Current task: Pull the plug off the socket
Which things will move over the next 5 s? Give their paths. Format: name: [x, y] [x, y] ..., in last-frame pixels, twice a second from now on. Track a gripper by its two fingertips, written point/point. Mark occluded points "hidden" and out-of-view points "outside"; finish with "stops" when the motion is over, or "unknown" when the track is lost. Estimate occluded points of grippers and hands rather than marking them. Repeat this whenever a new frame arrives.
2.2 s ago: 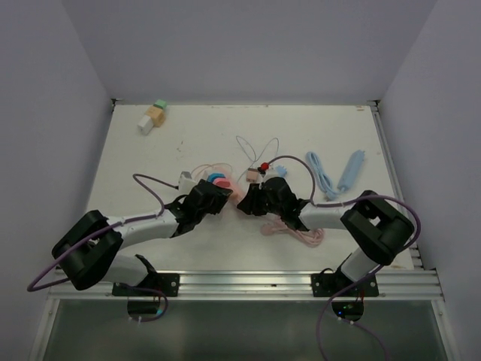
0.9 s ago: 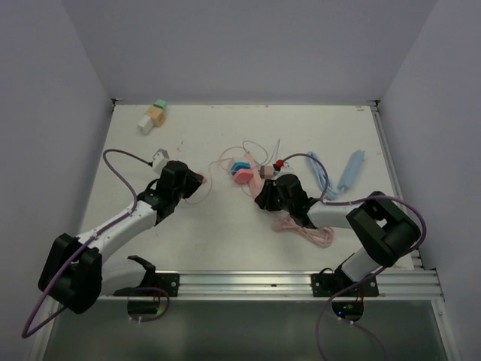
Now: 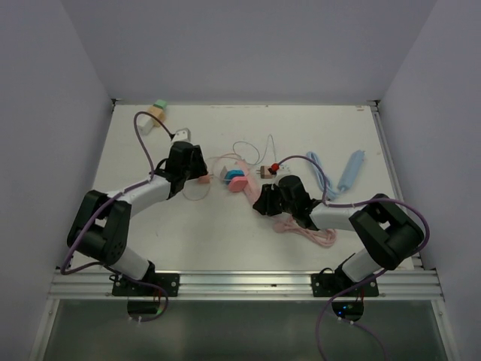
pink power strip: [250, 186] [247, 190] [246, 196] [244, 197] [242, 198] [241, 198] [240, 199] [236, 197] [240, 189] stops
small salmon charger plug: [204, 179] [204, 179] hidden hidden hidden hidden hidden hidden hidden hidden [192, 174]
pink square plug: [238, 183] [235, 187] [232, 192] [231, 193] [229, 195] [227, 196] [225, 197] [220, 197] [216, 194] [201, 187] [190, 188]
blue square plug: [234, 176] [231, 179] [228, 184] [226, 185] hidden hidden hidden hidden hidden [225, 177] [224, 180]
white charger with cable: [228, 172] [225, 175] hidden hidden hidden hidden hidden hidden hidden [219, 171] [217, 175]
robot's left gripper: [192, 169]/[205, 166] [192, 164]/[213, 165] [216, 177]/[232, 185] [222, 184]/[231, 191] [224, 187]/[233, 193] [225, 190]/[231, 195] [226, 194]/[229, 196] [220, 192]/[223, 195] [221, 190]/[224, 193] [197, 181]/[200, 182] [180, 184]/[187, 183]
robot's right gripper: [254, 206]/[259, 205] [252, 208]/[257, 207] [249, 211]/[254, 210] [249, 213]/[253, 211] [248, 213]/[253, 211] [247, 214]/[252, 212] [247, 214]/[251, 211] [242, 210]/[247, 207] [247, 204]/[252, 202] stops

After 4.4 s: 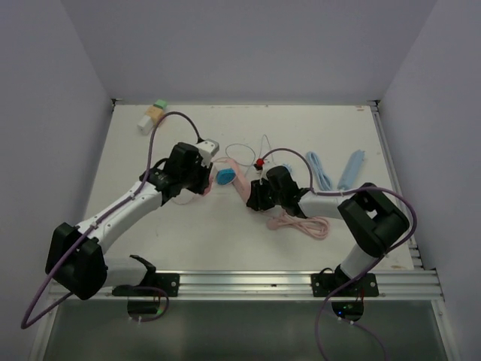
pink power strip: [241, 183] [240, 186] [238, 192] [235, 197] [234, 199] [234, 199] [234, 199] [234, 199] [234, 199] [233, 199] [230, 197]
pink square plug: [203, 187] [191, 188] [186, 190] [186, 192] [186, 192] hidden hidden hidden hidden hidden hidden
blue square plug: [225, 177] [224, 180] [221, 184] [217, 190] [214, 193] [214, 194] [214, 194] [214, 195] [213, 195] hidden hidden
white charger with cable: [219, 171] [217, 175] [214, 180] hidden hidden hidden hidden hidden hidden hidden hidden
robot's left gripper: [205, 183]/[209, 184] [182, 183]/[187, 183] [177, 182]/[197, 181] [205, 174]/[220, 180] [210, 180]/[224, 187] [215, 184]/[225, 190] [208, 185]/[220, 191] [213, 187]/[221, 192] [213, 191]/[220, 195] [214, 196]/[218, 198] [209, 194]/[212, 196]
robot's right gripper: [248, 204]/[254, 202] [249, 205]/[254, 203] [246, 210]/[251, 208] [243, 214]/[247, 212] [242, 216]/[246, 213] [242, 216]/[246, 213] [242, 216]/[246, 213] [242, 216]/[246, 213] [242, 216]/[246, 213] [242, 216]/[246, 213] [239, 212]/[243, 209]

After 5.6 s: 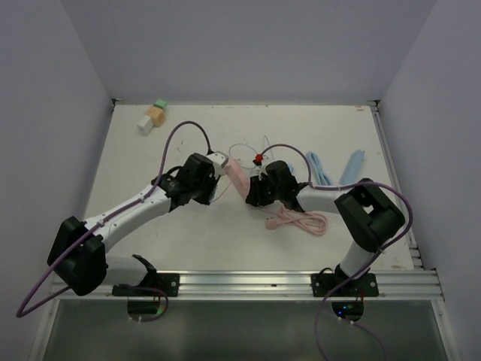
pink power strip: [240, 180] [240, 182] [237, 188] [234, 196] [233, 200] [233, 200] [234, 199] [234, 197] [232, 193] stops
blue square plug: [207, 192] [185, 176] [192, 185] [195, 191] stops
white charger with cable: [219, 169] [218, 171] [215, 177] [210, 187] hidden hidden hidden hidden [208, 182] stops
robot's left gripper: [207, 193]/[211, 195] [181, 171]/[185, 171] [177, 169]/[198, 169] [188, 173]/[208, 180] [200, 182]/[215, 190] [205, 192]/[211, 196] [205, 191]/[212, 196] [205, 188]/[211, 193] [198, 183]/[204, 187] stops
robot's right gripper: [248, 201]/[253, 199] [247, 203]/[252, 201] [245, 208]/[250, 206] [244, 215]/[248, 213] [243, 217]/[247, 215] [243, 218]/[247, 215] [238, 217]/[250, 208] [234, 177]/[248, 168] [216, 183]/[229, 176] [215, 188]/[221, 185] [218, 190]/[224, 188]

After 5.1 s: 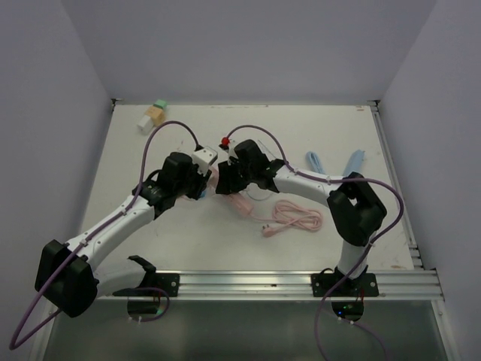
pink power strip: [231, 193] [252, 176] [271, 159] [266, 174] [261, 186] [258, 190] [258, 190] [259, 191] [262, 192] [265, 189] [269, 187]
blue square plug: [198, 190] [203, 182] [209, 174] [209, 173] [210, 168] [213, 164] stops
robot's left gripper: [199, 181]/[205, 186] [207, 175]/[213, 181] [201, 176]/[208, 180] [201, 182]/[208, 182] [203, 176]/[210, 176] [206, 175]/[215, 174] [203, 169]/[222, 167] [185, 151]/[210, 151] [203, 187]/[222, 190] [226, 195]/[245, 199] [225, 164]/[245, 163]
robot's right gripper: [219, 190]/[226, 187] [260, 166]/[267, 167] [263, 155]/[271, 155] [258, 171]/[265, 170] [255, 181]/[262, 181] [252, 184]/[268, 182] [257, 192]/[275, 187] [258, 213]/[273, 208] [269, 212]/[274, 210] [270, 212]/[276, 209] [273, 213]/[279, 211]

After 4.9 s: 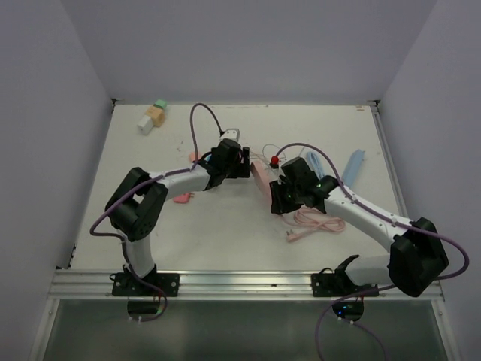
pink power strip: [268, 187] [281, 185] [336, 161] stops
pink square plug: [181, 194] [181, 194] [181, 194] [181, 194] [187, 193] [202, 190] [222, 186] stops
white charger with cable: [210, 180] [210, 180] [210, 180] [210, 180] [210, 181] [216, 181] [245, 177] stops
orange cube socket with white and green plugs: [153, 117] [153, 117] [153, 117] [153, 117] [153, 117] [153, 117] [153, 117] [153, 117] [153, 117] [153, 120] [156, 143]
robot's left gripper: [228, 169]/[248, 169] [214, 148]/[233, 144] [215, 146]/[237, 143] [192, 159]/[215, 154] [160, 195]/[175, 186] [193, 189]/[204, 182] [178, 150]/[199, 139] [145, 107]/[168, 107] [147, 106]/[168, 110] [148, 113]/[164, 115] [148, 137]/[163, 137]
robot's right gripper: [273, 211]/[278, 208] [283, 208]/[289, 207] [329, 179]/[336, 181] [319, 166]/[336, 174] [306, 148]/[325, 156] [298, 157]/[316, 163] [291, 161]/[310, 165] [279, 167]/[297, 168] [268, 178]/[285, 176] [266, 181]/[283, 178] [264, 183]/[281, 178]

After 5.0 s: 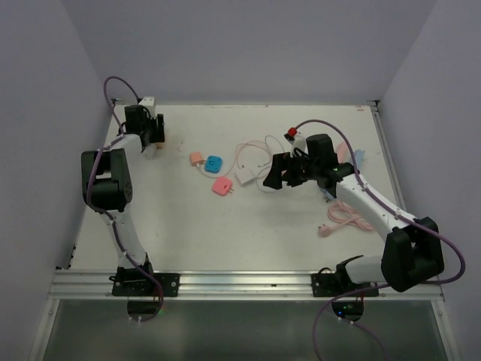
orange cube socket with white and green plugs: [155, 141] [168, 172] [174, 196] [178, 203] [179, 205] [183, 205] [191, 207] [194, 205] [194, 206] [199, 203] [209, 199]
robot's left gripper: [148, 135]/[163, 135] [164, 165]/[180, 166] [169, 198]/[190, 198] [170, 193]/[193, 194] [173, 194]/[196, 198] [179, 193]/[196, 197] [186, 194]/[201, 199] [189, 193]/[204, 197] [190, 194]/[205, 199] [195, 192]/[210, 196] [204, 188]/[217, 193]
robot's right gripper: [264, 183]/[281, 178] [261, 185]/[278, 179] [262, 193]/[278, 186] [261, 193]/[278, 187] [260, 194]/[277, 187] [246, 197]/[262, 193] [218, 178]/[232, 180] [200, 183]/[214, 187] [200, 185]/[208, 188] [207, 181]/[212, 183] [218, 175]/[222, 178]

